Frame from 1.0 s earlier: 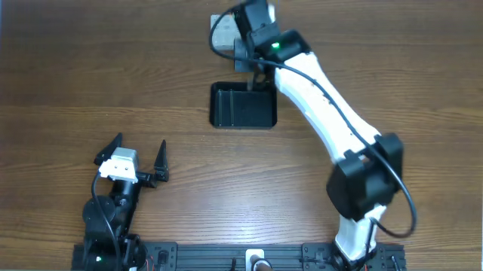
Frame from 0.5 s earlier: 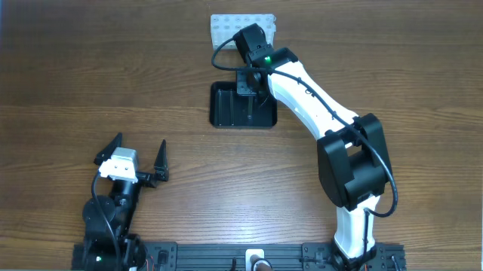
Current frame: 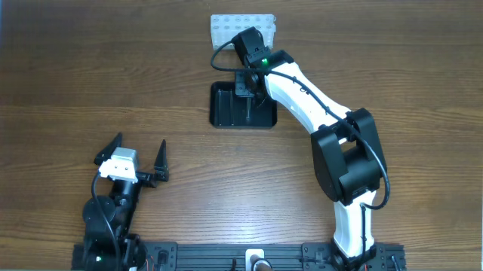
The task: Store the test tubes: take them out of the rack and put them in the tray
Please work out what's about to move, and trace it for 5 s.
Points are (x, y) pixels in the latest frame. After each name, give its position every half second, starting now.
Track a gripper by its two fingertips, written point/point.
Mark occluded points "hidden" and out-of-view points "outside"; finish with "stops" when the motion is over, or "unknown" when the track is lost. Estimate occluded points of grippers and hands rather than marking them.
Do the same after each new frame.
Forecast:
clear test tube: (248, 109) (248, 109) (246, 108) (233, 108) stops
right gripper: (246, 100)/(252, 100) (246, 96)/(256, 96) (249, 83)/(262, 83) (265, 37)/(279, 38) (267, 29)/(281, 29) (267, 30)/(277, 30) (269, 30)/(276, 30) (269, 29)/(275, 29) (266, 15)/(272, 15) (260, 31)/(266, 32) (254, 70)/(260, 71)

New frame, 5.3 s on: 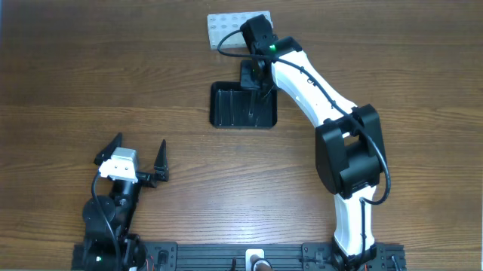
clear test tube: (252, 103) (253, 109) (250, 109) (239, 108) stops
right gripper: (251, 93)/(257, 94) (251, 99)/(257, 100) (248, 99)/(259, 100) (247, 98)/(261, 99) (282, 110)/(309, 113) (318, 123)/(357, 126) (342, 131)/(390, 136) (351, 132)/(397, 141) (359, 133)/(405, 145) stops

